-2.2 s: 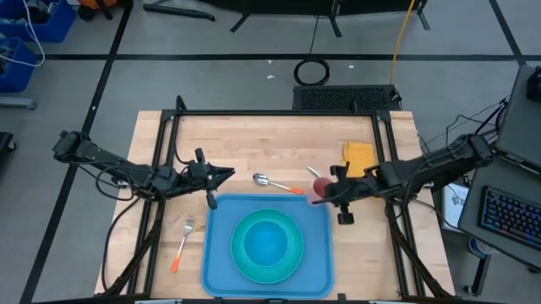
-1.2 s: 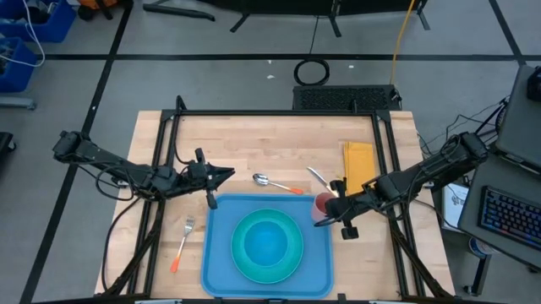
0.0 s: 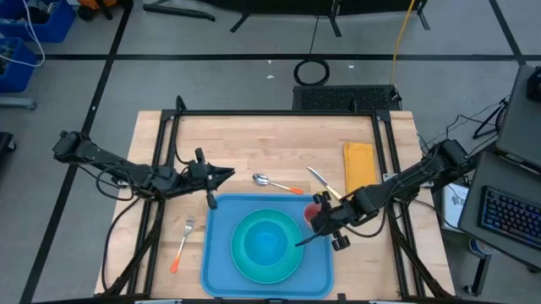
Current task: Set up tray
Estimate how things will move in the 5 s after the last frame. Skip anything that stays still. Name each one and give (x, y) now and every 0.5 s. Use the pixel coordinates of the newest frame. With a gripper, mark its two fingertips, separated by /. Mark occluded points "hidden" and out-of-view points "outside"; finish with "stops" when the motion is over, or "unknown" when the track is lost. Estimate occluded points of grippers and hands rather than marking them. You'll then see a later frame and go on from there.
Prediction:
robot's right gripper: (318, 226)/(318, 226) (317, 227)/(317, 227) (319, 228)/(318, 227) (318, 230)/(317, 227) (316, 232)/(314, 226) (314, 223)/(312, 217) (311, 207)/(310, 200) (331, 179)/(334, 174) (349, 178)/(352, 174) (356, 188)/(362, 182) (356, 196)/(360, 189)

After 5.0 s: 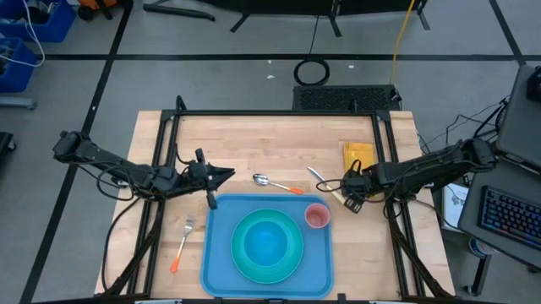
yellow napkin: (360, 168) (360, 168) (360, 168) (360, 168) (360, 167) (359, 164) (357, 162) (346, 164) (332, 166) (318, 167) (303, 169)
robot's right gripper: (356, 196)/(360, 189) (350, 202)/(354, 195) (351, 202)/(355, 194) (353, 199)/(356, 192) (353, 193)/(356, 189) (352, 187)/(352, 187) (346, 184)/(346, 184) (334, 180)/(334, 180) (325, 170)/(325, 170) (313, 169)/(313, 169) (298, 166)/(298, 166)

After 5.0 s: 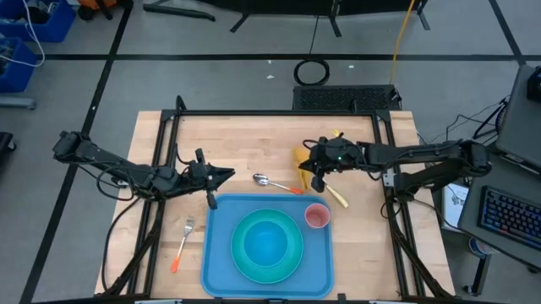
yellow napkin: (303, 169) (289, 172) (276, 180) (270, 184) (262, 192) (250, 198) (244, 205) (238, 212) (233, 218) (229, 223) (227, 227)
robot's right gripper: (298, 166)/(298, 166) (282, 171)/(282, 171) (273, 180)/(273, 180) (269, 183)/(269, 183) (259, 195)/(259, 195) (245, 208)/(245, 208) (237, 219)/(237, 219) (235, 230)/(235, 230) (234, 235)/(234, 235) (232, 242)/(232, 242) (230, 245)/(230, 245)

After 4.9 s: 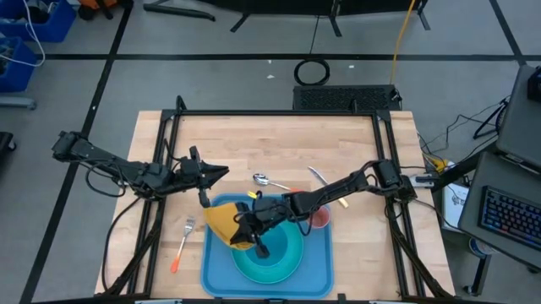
yellow napkin: (227, 225) (226, 231) (225, 236) (224, 241) (224, 241) (225, 241) (226, 242) (227, 242) (227, 240) (225, 235) (223, 230)
robot's left gripper: (229, 167)/(230, 170) (229, 167)/(230, 170) (229, 167)/(230, 170) (229, 168)/(230, 170) (232, 193)/(232, 195) (226, 232)/(226, 232) (226, 239)/(226, 239) (224, 242)/(224, 242) (221, 243)/(221, 243) (218, 233)/(218, 234) (223, 223)/(223, 223)
robot's right gripper: (230, 244)/(230, 244) (231, 248)/(231, 248) (232, 251)/(232, 251) (234, 258)/(232, 253) (250, 256)/(245, 248) (281, 234)/(278, 227) (292, 223)/(290, 216) stops

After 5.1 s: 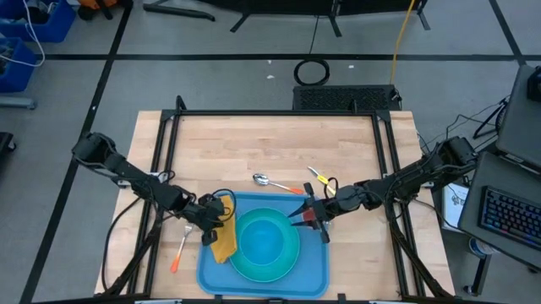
pink cup: (314, 215) (314, 215) (314, 215) (314, 215) (314, 215) (314, 215) (307, 211) (306, 209) stops
yellow napkin: (223, 229) (220, 229) (219, 230) (219, 229) (220, 230) (222, 233) (218, 244) (216, 240) (214, 236) stops
blue bowl: (262, 241) (262, 241) (257, 243) (252, 246) (253, 246) (257, 247) (252, 249) (253, 247) (254, 245) stops
robot's left gripper: (223, 226)/(223, 226) (224, 240)/(224, 240) (231, 246)/(231, 247) (226, 250)/(226, 250) (223, 243)/(223, 243) (227, 250)/(227, 250) (214, 261)/(214, 261) (194, 251)/(194, 251) (221, 252)/(221, 252) (209, 248)/(209, 248) (219, 244)/(219, 244)

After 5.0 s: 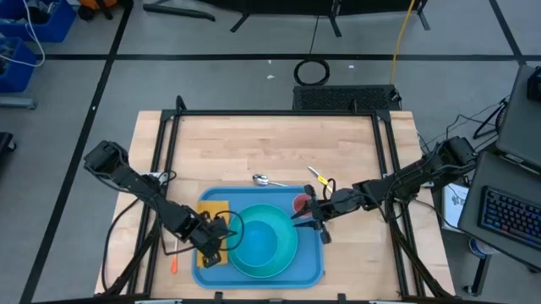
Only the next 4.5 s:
yellow napkin: (212, 233) (213, 234) (215, 234) (215, 234) (215, 234) (219, 236) (223, 238) stops
robot's left gripper: (219, 244)/(219, 244) (218, 249)/(218, 249) (223, 254)/(223, 254) (219, 256)/(219, 256) (219, 235)/(219, 235) (222, 233)/(222, 233) (229, 236)/(229, 236) (233, 237)/(233, 237) stops

